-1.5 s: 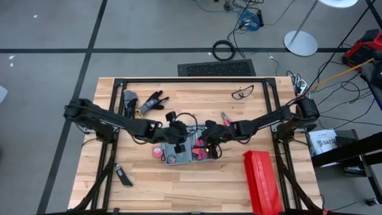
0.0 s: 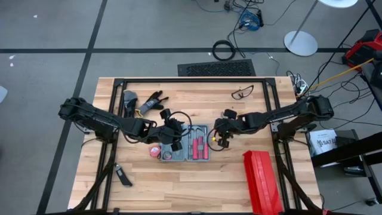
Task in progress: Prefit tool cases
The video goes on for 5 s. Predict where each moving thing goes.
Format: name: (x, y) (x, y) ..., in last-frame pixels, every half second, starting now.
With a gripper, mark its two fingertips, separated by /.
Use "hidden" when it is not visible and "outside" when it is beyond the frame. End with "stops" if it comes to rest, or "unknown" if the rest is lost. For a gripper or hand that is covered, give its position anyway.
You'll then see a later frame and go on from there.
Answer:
robot's left gripper: (185, 123)/(187, 128) (180, 123)/(182, 128) (182, 127)/(184, 132) (183, 128)/(185, 132) stops
robot's right gripper: (217, 131)/(217, 127) (208, 138)/(209, 131) (206, 129)/(208, 123) (203, 131)/(205, 125) (206, 131)/(208, 126) (206, 129)/(209, 124) (207, 130)/(210, 125) (208, 131)/(211, 127) (206, 125)/(209, 121) (206, 130)/(208, 125) (207, 129)/(210, 125)

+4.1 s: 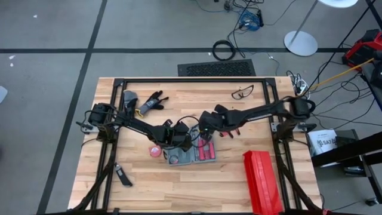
robot's right gripper: (206, 124)/(209, 119) (206, 130)/(209, 126) (206, 129)/(210, 125) (206, 131)/(209, 127) (208, 129)/(208, 129) (210, 131)/(210, 131) (210, 135)/(208, 130) (210, 132)/(208, 128) (213, 134)/(213, 129) (211, 146)/(212, 141) (213, 136)/(214, 131)

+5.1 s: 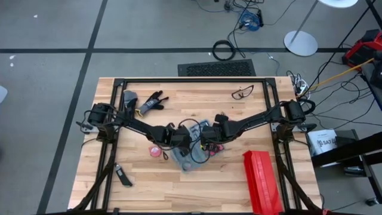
robot's right gripper: (212, 133)/(214, 129) (210, 140)/(211, 135) (206, 148)/(206, 143) (207, 147)/(207, 144) (207, 144)/(207, 143) (207, 147)/(208, 140) (211, 146)/(212, 140) (211, 141)/(211, 141) (210, 136)/(210, 136) (206, 144)/(206, 144) (203, 145)/(203, 145)

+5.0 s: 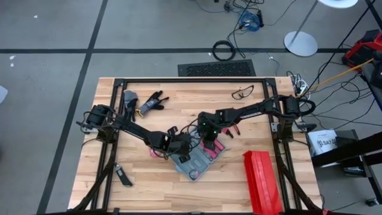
gray tool case: (198, 153) (192, 155) (187, 149) (186, 150) (185, 149) (184, 147) (183, 146) (186, 148) stops
pink tape measure: (155, 152) (155, 152) (127, 138) stops
pink-handled hammer: (205, 148) (202, 155) (186, 160) (186, 160) (186, 160) (188, 158) (188, 155) (194, 155) (198, 155) stops
robot's left gripper: (187, 139)/(189, 143) (188, 137)/(191, 142) (190, 137)/(192, 141) (182, 140)/(184, 144) (181, 140)/(183, 144) (183, 141)/(185, 143) (182, 140)/(183, 142) (180, 140)/(181, 142) (185, 143)/(186, 145) (189, 136)/(190, 138) (181, 127)/(182, 130)
robot's right gripper: (203, 145)/(203, 145) (201, 151)/(201, 151) (198, 150)/(198, 150) (202, 150)/(202, 150) (206, 154)/(206, 154) (205, 155)/(205, 155) (202, 146)/(202, 146) (200, 137)/(200, 137) (196, 131)/(196, 131) (201, 138)/(201, 136) (197, 143)/(199, 136)

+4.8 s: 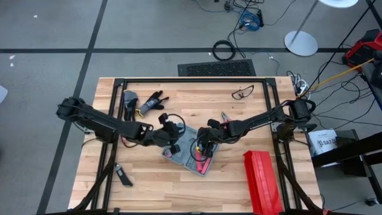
pink-handled hammer: (199, 155) hidden hidden hidden (203, 142) (204, 141) (202, 141) (202, 140) (202, 140) hidden hidden
robot's left gripper: (184, 129)/(185, 132) (179, 126)/(180, 129) stops
robot's right gripper: (200, 143)/(201, 137) (196, 143)/(198, 137) (190, 144)/(193, 138) (189, 141)/(191, 137) (191, 138)/(191, 138) (192, 143)/(192, 140) (191, 143)/(192, 137) (190, 142)/(190, 141) (192, 134)/(192, 134) (195, 145)/(195, 140) (197, 145)/(196, 142)

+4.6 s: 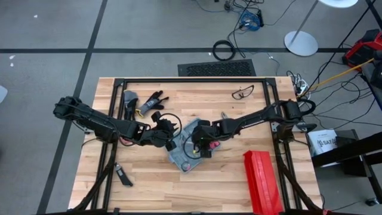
robot's left gripper: (177, 125)/(179, 128) (177, 125)/(179, 128) (177, 124)/(178, 128) (177, 124)/(178, 128) (177, 124)/(178, 127) (176, 124)/(178, 127) (177, 124)/(178, 127) (177, 126)/(179, 129) (185, 130)/(186, 133) stops
robot's right gripper: (196, 146)/(196, 140) (197, 145)/(197, 143) (201, 134)/(201, 134) (199, 142)/(197, 136) (196, 142)/(195, 137) (201, 133)/(201, 131) (211, 112)/(212, 110) (212, 119)/(215, 112) (201, 133)/(203, 127) (201, 133)/(203, 128) (200, 136)/(200, 136)

